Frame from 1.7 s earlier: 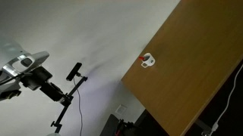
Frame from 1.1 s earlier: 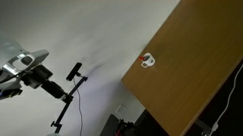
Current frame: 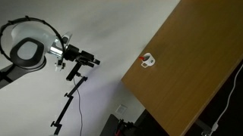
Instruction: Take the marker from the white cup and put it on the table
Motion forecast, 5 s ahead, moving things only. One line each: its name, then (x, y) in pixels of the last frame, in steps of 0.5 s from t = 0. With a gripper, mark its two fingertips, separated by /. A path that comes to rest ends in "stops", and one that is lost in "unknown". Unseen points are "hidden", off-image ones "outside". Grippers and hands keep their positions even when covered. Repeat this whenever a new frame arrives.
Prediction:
gripper: (99, 63)/(94, 66) (110, 57)/(104, 59) (118, 57)/(113, 59) (119, 58)/(113, 61) (120, 59)/(114, 62) (122, 59)/(117, 63) (127, 60)/(122, 63) (132, 58)/(127, 61) (136, 56)/(131, 60) (137, 55)/(132, 59) (140, 56)/(136, 60)

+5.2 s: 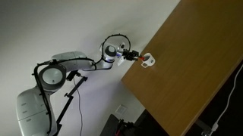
gray marker with red cap: (145, 60) (145, 60) (145, 60) (145, 60) (145, 59) (145, 58) (143, 57) (138, 54) (136, 56) (134, 57) (127, 63)
gripper: (141, 56)/(137, 60) (142, 56)/(139, 59) (142, 56)/(139, 58) (141, 56)/(140, 57) (142, 55)/(140, 56) (142, 54)/(141, 55) (139, 52)/(138, 53) (132, 49)/(131, 50) (127, 49)/(126, 50) (128, 52)/(126, 53) (124, 62)/(122, 63)

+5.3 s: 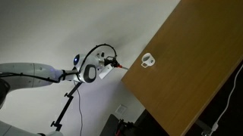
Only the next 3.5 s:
gray marker with red cap: (123, 67) (126, 65) (131, 71) (135, 76) (138, 79) (141, 82) (149, 84) (152, 84)
gripper: (119, 64)/(118, 66) (122, 62)/(121, 63) (129, 67)/(127, 69) (133, 72)/(131, 73) (137, 76)/(135, 77) (140, 76)/(138, 77) (144, 72)/(135, 76) (142, 66)/(132, 72)

